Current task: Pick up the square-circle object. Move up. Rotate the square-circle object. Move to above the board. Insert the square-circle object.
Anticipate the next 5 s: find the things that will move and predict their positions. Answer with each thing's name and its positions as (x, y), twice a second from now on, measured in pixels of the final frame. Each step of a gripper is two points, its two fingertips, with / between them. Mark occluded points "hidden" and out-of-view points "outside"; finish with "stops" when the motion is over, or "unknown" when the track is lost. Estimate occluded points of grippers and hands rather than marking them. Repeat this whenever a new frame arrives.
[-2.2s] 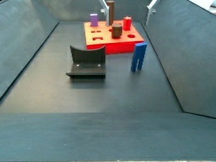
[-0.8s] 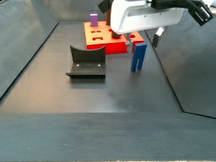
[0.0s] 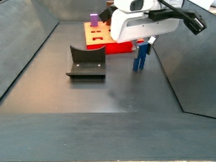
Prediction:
blue two-pronged square-circle peg: (140, 55) (140, 55) (141, 49) (141, 42) (140, 25) (141, 9) (141, 4) (142, 5) stops
gripper: (135, 57)/(148, 53) (136, 56)/(146, 53) (135, 54)/(144, 52) (137, 43)/(147, 41) (135, 26)/(146, 25) (135, 3)/(147, 2) (135, 0)/(149, 0) outside/(149, 1) outside/(149, 2) outside/(148, 2) outside/(146, 2)

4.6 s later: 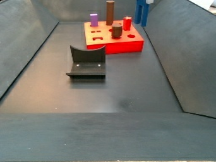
blue two-pronged square-circle peg: (142, 5) (142, 6) (142, 6) (142, 6) (142, 6) (142, 6) (142, 6) (142, 11) (139, 27) (136, 44) (135, 55)
gripper: outside/(147, 2) outside/(145, 2) outside/(143, 2) outside/(140, 2) outside/(138, 1) outside/(136, 1) (149, 0)/(135, 0) (148, 7)/(135, 7) (144, 28)/(132, 28) (141, 44)/(130, 44) (143, 53)/(124, 53)

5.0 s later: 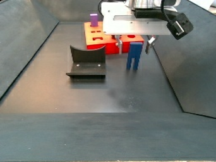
gripper: (143, 53)/(124, 53) (147, 43)/(122, 43) (150, 32)/(124, 32) (148, 30)/(126, 34) (145, 28)/(129, 36) (141, 27)/(133, 37) (137, 26)/(137, 38) (133, 26)/(142, 38) (129, 27)/(147, 37) (126, 28)/(150, 36) (124, 30)/(151, 34)

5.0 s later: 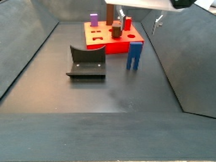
blue two-pronged square-circle peg: (135, 55) (135, 55) (135, 55) (135, 55) (138, 49) (143, 29) (149, 10) hidden hidden hidden hidden
gripper: (124, 30)/(151, 34) (124, 31)/(151, 32) (124, 40)/(150, 40) (123, 53)/(147, 53) (132, 46)/(143, 46) (136, 29)/(148, 29) (142, 6)/(155, 6) outside outside outside outside

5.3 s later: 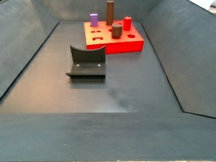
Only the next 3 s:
blue two-pronged square-circle peg: hidden (122, 0) (123, 0) (124, 6) (125, 10) stops
gripper: outside outside outside (120, 5)/(127, 4) (120, 10)/(128, 9) stops

